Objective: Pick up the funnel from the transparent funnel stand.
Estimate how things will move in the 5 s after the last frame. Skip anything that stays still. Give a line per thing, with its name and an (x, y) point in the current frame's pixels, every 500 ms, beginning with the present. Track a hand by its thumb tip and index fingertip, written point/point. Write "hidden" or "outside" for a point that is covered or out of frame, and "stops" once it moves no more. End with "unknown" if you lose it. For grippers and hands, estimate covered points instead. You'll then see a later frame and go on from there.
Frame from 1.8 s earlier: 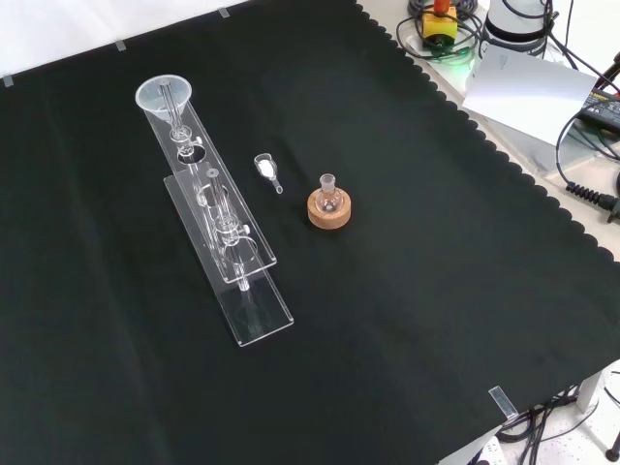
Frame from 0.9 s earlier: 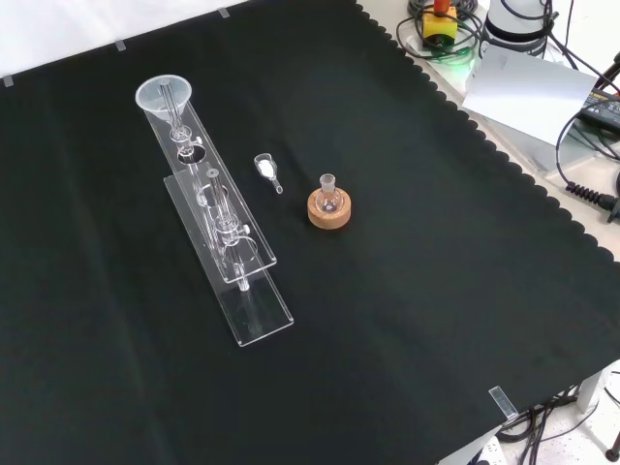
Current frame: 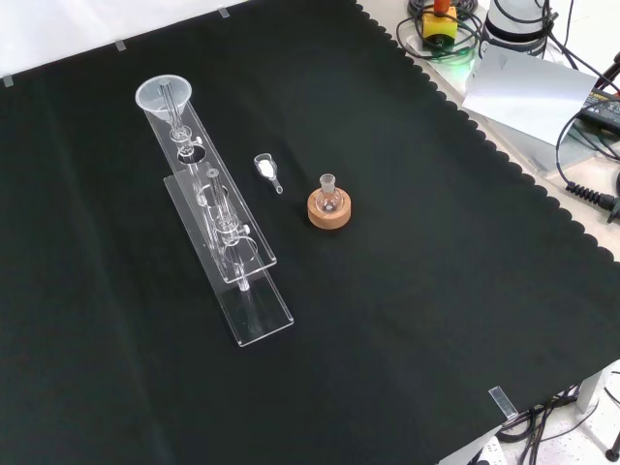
white and black robot hand: outside outside (221, 18)/(149, 2) (212, 43)/(135, 29) (207, 45)/(133, 36) (207, 45)/(134, 42) (215, 64)/(133, 59) (213, 79)/(129, 76) (208, 88)/(125, 88) (204, 93)/(121, 93) (200, 97)/(116, 98)

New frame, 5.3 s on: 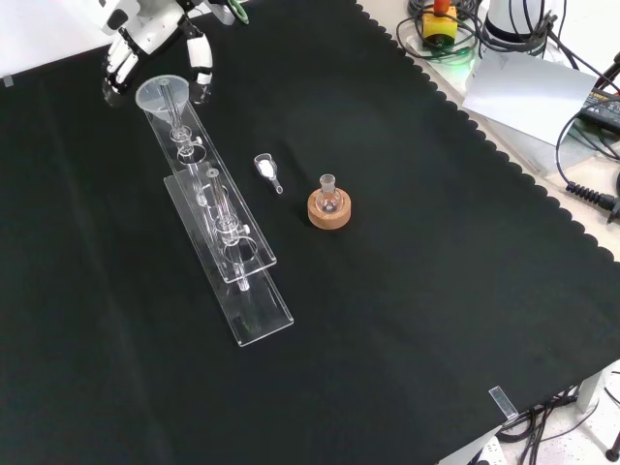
translucent plastic funnel: (167, 100) (165, 100) (165, 101) (166, 101) (166, 101) (166, 101) (166, 101) (169, 99) (173, 95) (171, 77) (178, 51)
white and black robot hand: (198, 100)/(113, 101) (195, 100)/(111, 103) (197, 101)/(114, 106) (200, 101)/(117, 107) (202, 99)/(119, 107) (202, 99)/(120, 106) (200, 99)/(119, 106) (200, 99)/(125, 106) (201, 101)/(134, 106) (200, 88)/(132, 88) (207, 64)/(136, 60)

